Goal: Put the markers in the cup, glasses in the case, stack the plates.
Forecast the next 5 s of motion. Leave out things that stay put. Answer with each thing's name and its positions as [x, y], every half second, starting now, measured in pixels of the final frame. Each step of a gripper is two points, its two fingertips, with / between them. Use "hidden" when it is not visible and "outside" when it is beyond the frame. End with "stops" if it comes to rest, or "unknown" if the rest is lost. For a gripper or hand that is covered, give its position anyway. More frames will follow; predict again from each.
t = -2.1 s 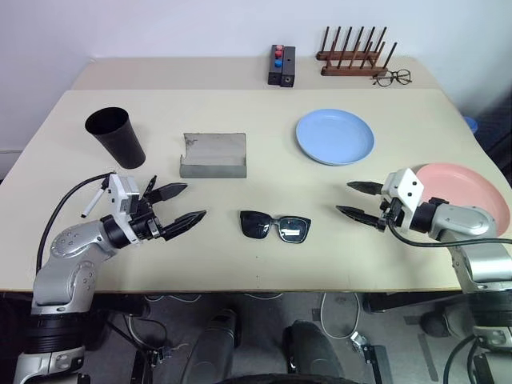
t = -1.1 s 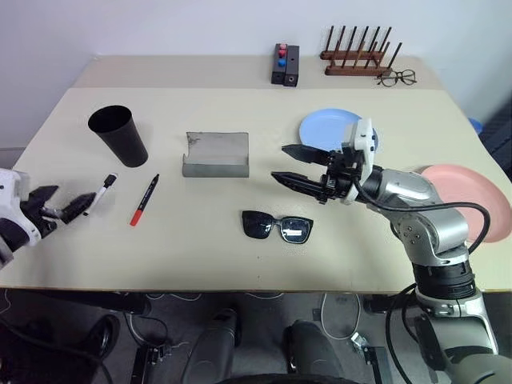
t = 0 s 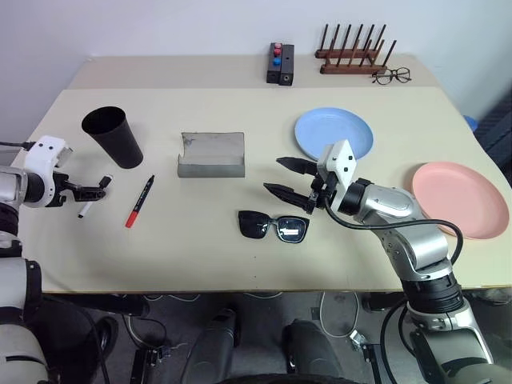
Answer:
white marker: [96, 197] [86, 215] [74, 237] [77, 237] [78, 236] [91, 183] [83, 104] [65, 81] [81, 106] hidden hidden
black marker with red cap: [141, 201] [139, 202] [137, 202] [138, 202] [140, 201] [140, 201] [140, 201] [139, 201] [136, 203] [133, 204] [131, 207]
pink plate: [461, 200] [458, 198] [454, 196] [456, 197] [458, 198] [458, 198] [458, 198] [457, 197] [453, 195] [449, 194] [449, 194]
left gripper: [106, 194]/[82, 190] [97, 216]/[76, 213] [80, 236]/[67, 238] [93, 231]/[76, 229] [101, 222]/[85, 220] [106, 164]/[95, 164] [87, 81]/[77, 81] [60, 56]/[51, 57] [100, 99]/[83, 98] [157, 135]/[122, 128] [145, 180]/[117, 176]
right gripper: [263, 184]/[276, 160] [264, 188]/[277, 163] [265, 192]/[277, 167] [264, 193]/[276, 168] [263, 193]/[275, 168] [264, 190]/[276, 165] [269, 178]/[282, 153] [274, 167]/[288, 142] [276, 171]/[291, 146] [282, 178]/[295, 152] [284, 184]/[296, 158]

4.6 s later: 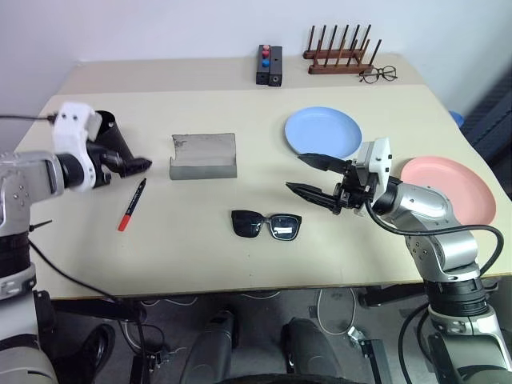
black marker with red cap: [133, 204] [131, 208] [128, 211] [123, 219] [113, 234] [112, 237] [109, 235] [128, 163] [111, 91] [90, 91] [104, 128]
pink plate: [449, 194] [449, 194] [449, 194] [451, 195] [458, 199] [459, 199] [459, 199] [459, 199] [459, 199] [457, 198] [454, 196]
left gripper: [152, 162]/[117, 156] [143, 185]/[117, 181] [134, 207]/[118, 206] [127, 225]/[116, 225] [121, 236]/[109, 234] [130, 226]/[107, 221] [128, 218]/[115, 215] [138, 145]/[128, 144] [111, 72]/[101, 72] [86, 65]/[72, 65] [131, 94]/[108, 84]
right gripper: [286, 183]/[298, 157] [283, 184]/[296, 158] [281, 186]/[294, 159] [279, 187]/[292, 160] [278, 188]/[291, 161] [274, 189]/[287, 163] [272, 190]/[284, 164] [276, 180]/[289, 154] [278, 168]/[291, 142] stops

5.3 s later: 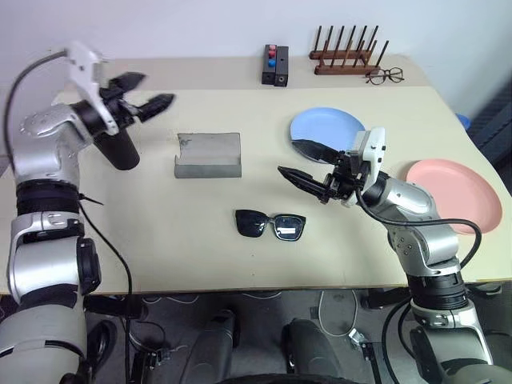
grey glasses case: [207, 156] [207, 156] [203, 161] [198, 168] [176, 229] [183, 235] [183, 238] [183, 240] [188, 225] [194, 208] [199, 191]
left gripper: [175, 96]/[146, 75] [223, 182]/[210, 162] [217, 179]/[207, 165] [210, 181]/[204, 174] [180, 254]/[176, 243] [193, 266]/[188, 254] [190, 274]/[193, 251] [192, 276]/[198, 248] [198, 263]/[200, 242] [203, 239]/[202, 223] [206, 226]/[205, 205]
right gripper: [278, 168]/[291, 142] [310, 175]/[325, 153] [308, 176]/[323, 153] [304, 177]/[320, 153] [303, 177]/[319, 153] [302, 192]/[314, 166] [302, 205]/[311, 176] stops

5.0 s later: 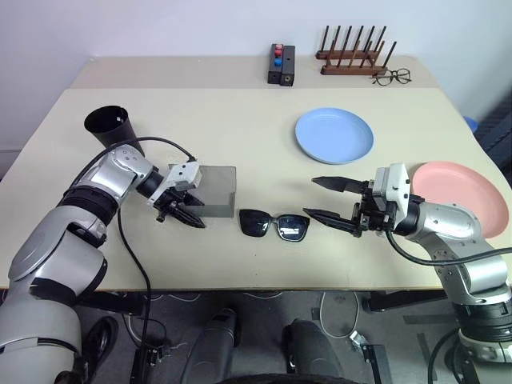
black sunglasses: [274, 225] [274, 225] [274, 225] [273, 224] [273, 217] [275, 201] [278, 185] [253, 138] [194, 178] [192, 191] [193, 194]
left gripper: [206, 226]/[205, 205] [241, 203]/[247, 174] [274, 228]/[285, 199] [282, 239]/[290, 214] [281, 226]/[284, 208] [281, 206]/[281, 192] [282, 187]/[279, 176] [254, 140]/[248, 130] [198, 178]/[194, 170] [199, 194]/[196, 185] [203, 171]/[198, 163]
right gripper: [302, 209]/[311, 179] [334, 222]/[342, 192] [346, 225]/[355, 198] [350, 229]/[362, 204] [347, 228]/[359, 203] [344, 224]/[356, 199] [341, 221]/[353, 196] [333, 216]/[344, 190] [328, 214]/[338, 188] [326, 216]/[336, 190] [324, 213]/[335, 186]

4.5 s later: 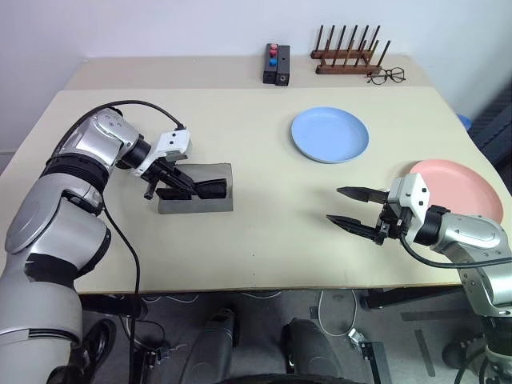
grey glasses case: [196, 189] [196, 191] [195, 192] [195, 194] [195, 196] [195, 199] [195, 204] stops
pink plate: [454, 197] [454, 197] [454, 197] [454, 197] [454, 197] [454, 197] [454, 197] [454, 197] [454, 197] [449, 194] [443, 191]
left gripper: [199, 194]/[196, 185] [203, 171]/[198, 163] [206, 147]/[200, 140] [204, 122]/[197, 118] [202, 145]/[195, 139] [200, 168]/[194, 161] [200, 193]/[194, 186] [220, 130]/[216, 116] [245, 174]/[240, 147] [249, 183]/[242, 154] [254, 190]/[246, 156]
right gripper: [326, 216]/[336, 190] [324, 213]/[335, 186] [322, 209]/[333, 183] [318, 202]/[330, 177] [316, 200]/[328, 174] [314, 197]/[327, 171] [314, 194]/[327, 169] [340, 172]/[358, 153] [385, 178]/[408, 162] [409, 186]/[428, 173] [412, 188]/[426, 180]

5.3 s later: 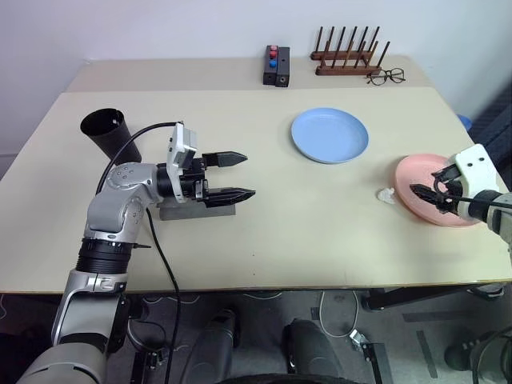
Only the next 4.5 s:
pink plate: [442, 190] [427, 160] [412, 129] [366, 102] [329, 132] stops
crumpled white paper: [388, 196] [388, 196] [388, 196] [388, 196] [382, 194] [386, 195] [387, 196] hidden hidden [302, 147]
left gripper: [256, 192]/[248, 158] [251, 179]/[239, 146] [245, 165]/[230, 134] [238, 150]/[218, 121] [238, 159]/[216, 130] [247, 183]/[232, 151] [272, 202]/[259, 167] [261, 167]/[240, 137] [234, 183]/[214, 151] [200, 210]/[185, 175]
right gripper: [410, 186]/[431, 174] [396, 163]/[413, 154] [382, 140]/[395, 135] [341, 122]/[351, 119] [309, 148]/[326, 133] [350, 166]/[379, 150] [366, 201]/[389, 186] [344, 133]/[357, 128] [329, 163]/[340, 146] [324, 214]/[336, 182]

